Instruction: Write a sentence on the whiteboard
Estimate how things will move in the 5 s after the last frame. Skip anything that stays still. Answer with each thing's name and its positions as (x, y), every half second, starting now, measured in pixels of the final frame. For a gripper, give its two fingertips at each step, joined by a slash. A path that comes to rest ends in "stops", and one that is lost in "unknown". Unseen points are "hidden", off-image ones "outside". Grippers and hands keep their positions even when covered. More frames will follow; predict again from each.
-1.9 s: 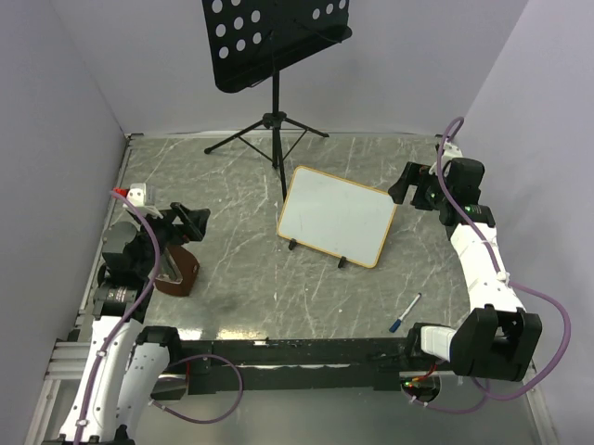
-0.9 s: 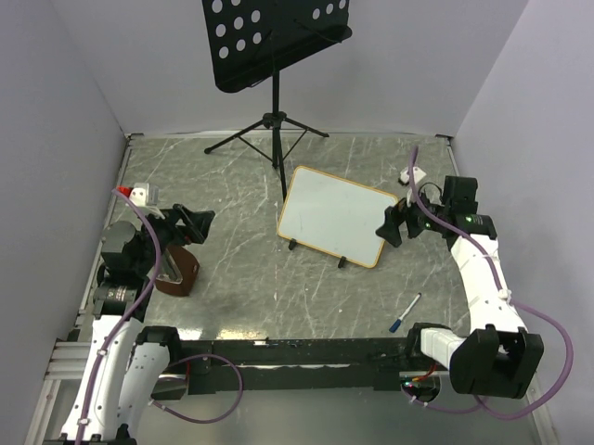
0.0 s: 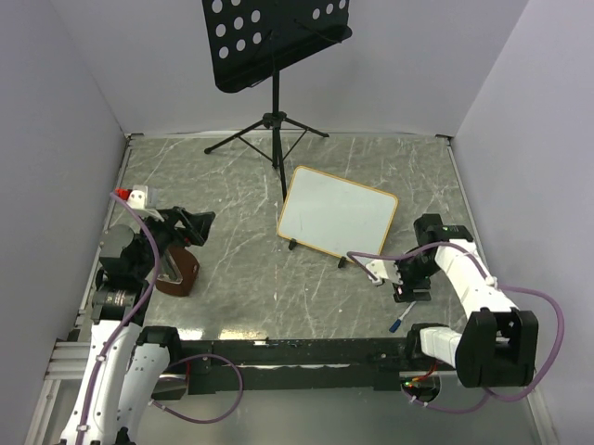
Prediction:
white marker pen: (407, 310) (405, 309) (400, 306) (390, 297) (380, 289) (379, 290) (365, 296) (346, 256) (336, 248) (327, 262) (317, 274)
blue marker cap: (395, 325) (392, 323) (385, 316) (371, 302) (358, 289) hidden (341, 290) (335, 236) (331, 225) (332, 241) (331, 256)
robot's left gripper: (184, 209)/(212, 212) (184, 209)/(213, 212) (186, 210)/(214, 213) (189, 209)/(217, 213) (197, 208)/(223, 217) (198, 207)/(223, 217) (214, 214)/(233, 224) (284, 257)/(297, 266) (336, 247)/(345, 249) (336, 260)/(337, 261) (323, 278)/(324, 278)
robot's right gripper: (406, 302)/(398, 279) (408, 315)/(401, 304) (402, 306)/(400, 302) (387, 291)/(386, 288) (368, 296)/(368, 287) (355, 291)/(355, 286) (345, 296)/(345, 296) (333, 233)/(333, 233) (330, 224)/(330, 224) (330, 237)/(334, 229) (328, 267)/(326, 253)

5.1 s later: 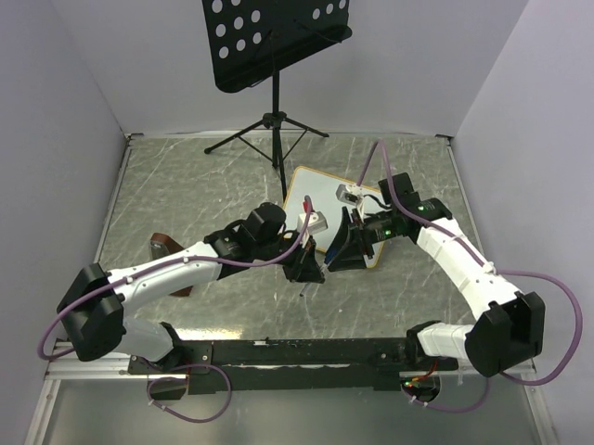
white marker pen: (316, 276) (315, 277) (312, 235) (305, 214) (298, 204) (295, 203) (294, 202) (294, 203) (285, 209) (244, 224) (254, 250)
robot's left gripper: (323, 278)/(323, 279) (317, 268)/(325, 282) (272, 218)/(279, 230) (291, 214)/(293, 224) (298, 209)/(299, 216) (296, 204)/(298, 208) (293, 201)/(296, 203) (294, 201)/(295, 202) (265, 205)/(265, 205) (233, 221)/(235, 221) (247, 249)/(248, 249)
robot's right gripper: (328, 267)/(325, 255) (326, 259)/(325, 258) (332, 215)/(332, 214) (326, 197)/(326, 197) (319, 190)/(319, 189) (318, 189)/(317, 189) (317, 189)/(317, 189) (317, 191)/(316, 191) (331, 188)/(331, 188) (327, 261)/(328, 259) (349, 298)/(353, 280)

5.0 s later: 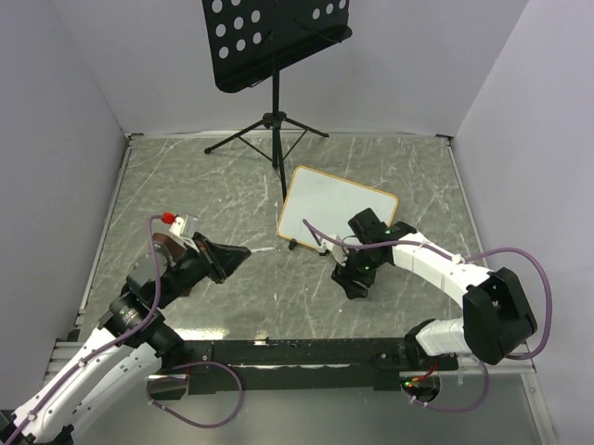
white marker pen: (253, 250) (263, 240) (271, 232) (273, 230) (272, 232) (271, 233) (270, 233) (268, 227) (263, 224) (260, 222) (259, 221)
yellow-framed whiteboard: (337, 217) (337, 217) (337, 217) (337, 217) (337, 217) (337, 214) (338, 200) (332, 200) (316, 204) stops
robot's left gripper: (247, 249)/(248, 249) (257, 237)/(258, 238) (267, 227)/(268, 228) (267, 228)/(269, 229) (266, 230)/(267, 230) (264, 232)/(266, 232) (264, 232)/(266, 233) (262, 223)/(264, 224) (258, 218)/(259, 219) (252, 219)/(254, 220) (251, 218)/(252, 219)
robot's right gripper: (349, 298)/(353, 280) (383, 230)/(396, 218) (386, 226)/(397, 227) (375, 225)/(381, 227) (372, 222)/(374, 223) (370, 220)/(370, 220) (374, 205)/(374, 205) (376, 204)/(376, 204) (359, 198)/(359, 198) (357, 209)/(357, 209) (360, 211)/(360, 211)

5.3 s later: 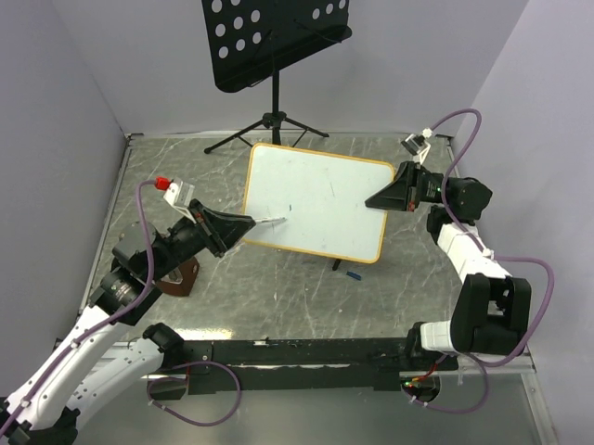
white marker pen: (259, 221) (255, 214) (251, 206) (225, 187) (215, 180) (244, 196) (261, 213) (260, 211) (259, 207) (256, 205) (253, 205)
yellow-framed whiteboard: (317, 203) (312, 187) (307, 183) (283, 178) (283, 184) (318, 208) (325, 209) stops
robot's left gripper: (252, 218)/(253, 219) (252, 219)/(254, 219) (244, 205)/(246, 206) (217, 181)/(218, 182) (195, 173)/(196, 174) (241, 196)/(242, 198) (254, 212)/(255, 213) (253, 214)/(254, 215) (251, 207)/(253, 208) (246, 206)/(247, 207) (243, 206)/(245, 207)
robot's right gripper: (365, 202)/(365, 202) (366, 191)/(365, 191) (357, 176)/(357, 176) (336, 184)/(336, 184) (321, 188)/(321, 188) (354, 220)/(354, 220) (361, 216)/(361, 216) (367, 217)/(367, 217) stops

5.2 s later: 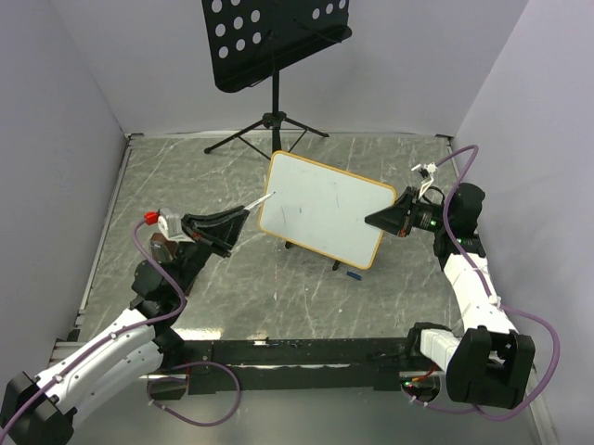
white marker pen: (252, 205) (254, 208) (256, 210) (257, 209) (256, 205) (257, 202) (262, 193) (264, 186) (264, 186) (265, 187) (262, 192)
robot's left gripper: (245, 207)/(246, 208) (247, 211)/(249, 212) (251, 212)/(252, 213) (252, 210)/(254, 211) (254, 208)/(256, 209) (251, 202)/(253, 203) (259, 190)/(261, 191) (260, 187)/(262, 188) (261, 186)/(263, 187) (262, 188)/(263, 189) (260, 191)/(262, 192)

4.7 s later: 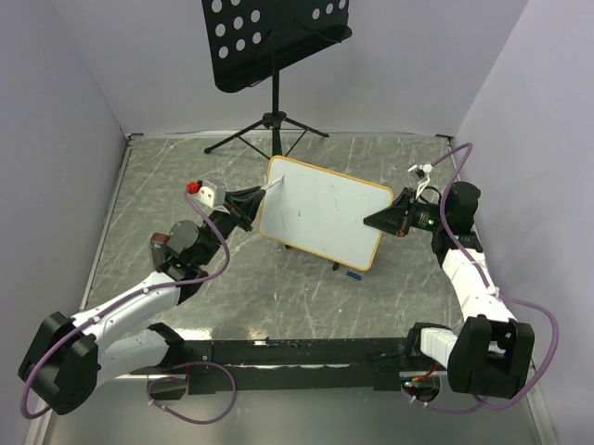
white marker pen: (265, 188) (261, 196) (263, 202) (265, 206) (266, 200) (267, 196) (270, 197) (273, 199) (271, 201) (269, 203) (269, 192)
robot's left gripper: (261, 188)/(263, 189) (259, 195)/(261, 196) (258, 204)/(259, 205) (262, 205)/(264, 206) (263, 201)/(265, 202) (264, 197)/(266, 198) (267, 195)/(269, 196) (270, 198)/(272, 199) (267, 204)/(269, 205) (264, 203)/(266, 204) (267, 192)/(269, 193)

